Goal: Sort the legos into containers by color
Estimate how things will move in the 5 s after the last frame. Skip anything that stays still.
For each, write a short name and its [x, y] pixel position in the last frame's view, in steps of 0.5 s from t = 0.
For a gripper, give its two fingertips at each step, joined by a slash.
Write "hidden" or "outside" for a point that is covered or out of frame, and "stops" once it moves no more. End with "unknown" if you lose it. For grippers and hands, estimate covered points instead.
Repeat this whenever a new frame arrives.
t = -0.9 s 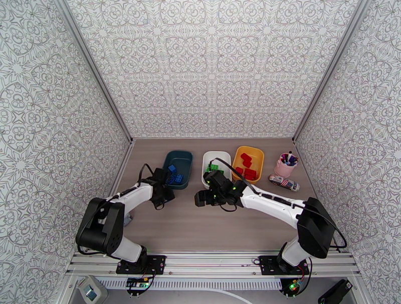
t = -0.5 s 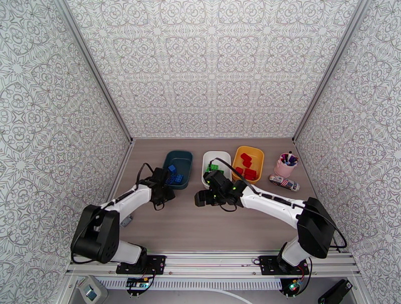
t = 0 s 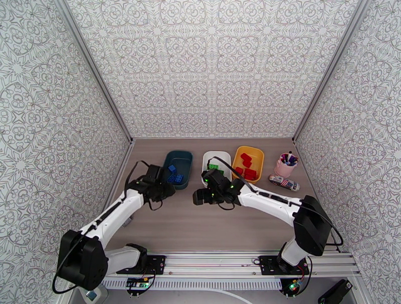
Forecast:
blue lego brick: hidden [162, 195] [162, 195] hidden hidden hidden [162, 195] [168, 186] [174, 177] stops
left gripper: [168, 188]/[173, 193] [175, 164]/[182, 168] [165, 179]/[174, 183] [161, 189]/[169, 194] [160, 192]/[168, 197] [159, 192]/[166, 196] [159, 191]/[165, 195] [164, 179]/[171, 183] [169, 166]/[176, 171] [169, 171]/[177, 176] [169, 187]/[178, 191]
right gripper: [195, 200]/[195, 195] [195, 198]/[196, 193] [195, 199]/[195, 193] [192, 200]/[193, 194] [189, 201]/[189, 195] [187, 201]/[188, 195] [187, 200]/[187, 195] [191, 199]/[192, 193] [196, 198]/[196, 192] [199, 196]/[200, 190] [199, 197]/[200, 191]

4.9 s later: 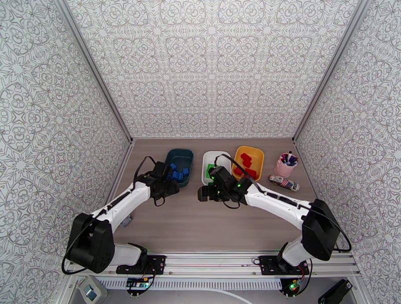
small blue lego brick: hidden hidden hidden [172, 190] [172, 169] [169, 167] stops
left gripper: [169, 186]/[177, 191] [170, 188]/[179, 193] [169, 186]/[178, 190] [170, 186]/[175, 190] [168, 169]/[173, 172] [168, 158]/[178, 160] [153, 156]/[171, 158] [138, 167]/[162, 168] [138, 181]/[162, 179] [133, 177]/[158, 174] [132, 176]/[157, 173]
right gripper: [199, 197]/[200, 191] [199, 197]/[199, 191] [199, 198]/[199, 192] [198, 198]/[199, 192] [200, 192]/[200, 186] [208, 184]/[209, 178] [233, 173]/[244, 167] [255, 170]/[280, 170] [264, 178]/[290, 182] [265, 175]/[290, 179] [263, 173]/[288, 178]

